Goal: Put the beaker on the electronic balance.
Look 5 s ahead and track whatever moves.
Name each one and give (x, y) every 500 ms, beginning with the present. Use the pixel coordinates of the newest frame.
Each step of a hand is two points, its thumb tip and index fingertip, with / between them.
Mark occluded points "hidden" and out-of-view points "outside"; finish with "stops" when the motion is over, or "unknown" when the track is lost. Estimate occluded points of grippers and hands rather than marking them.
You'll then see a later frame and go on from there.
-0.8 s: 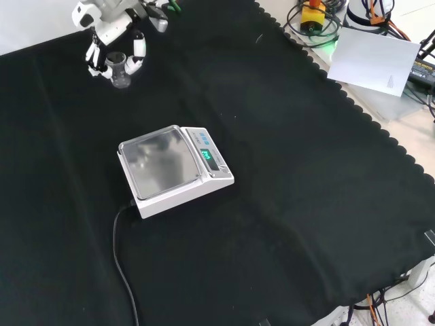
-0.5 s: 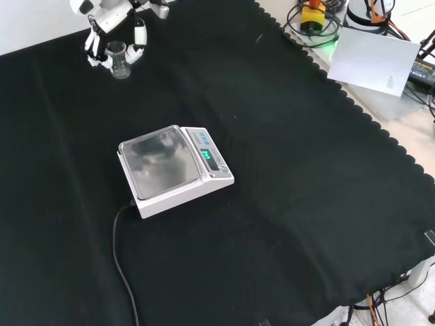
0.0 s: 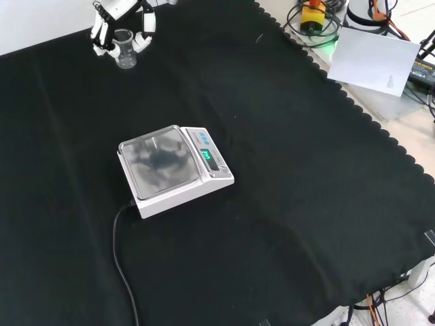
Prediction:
clear glass beaker: (124, 49) (133, 54) (142, 64) (149, 92) (154, 113) (157, 128) (159, 134) (161, 141) (163, 147) stops
white robot hand: (135, 48)/(117, 54) (144, 52)/(127, 60) (154, 61)/(138, 70) (161, 87)/(145, 98) (165, 107)/(150, 119) (168, 122)/(154, 134) (171, 128)/(156, 140) (174, 135)/(159, 146) (176, 141)/(161, 153) (173, 147)/(158, 161) (190, 141)/(162, 159)

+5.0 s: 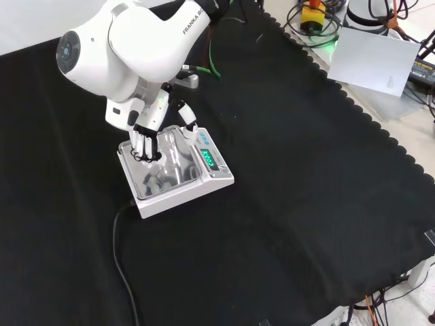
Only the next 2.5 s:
white robot hand: (190, 141)/(162, 159) (193, 126)/(159, 143) (197, 111)/(156, 128) (200, 96)/(152, 112) (211, 65)/(175, 70) (219, 41)/(194, 37)

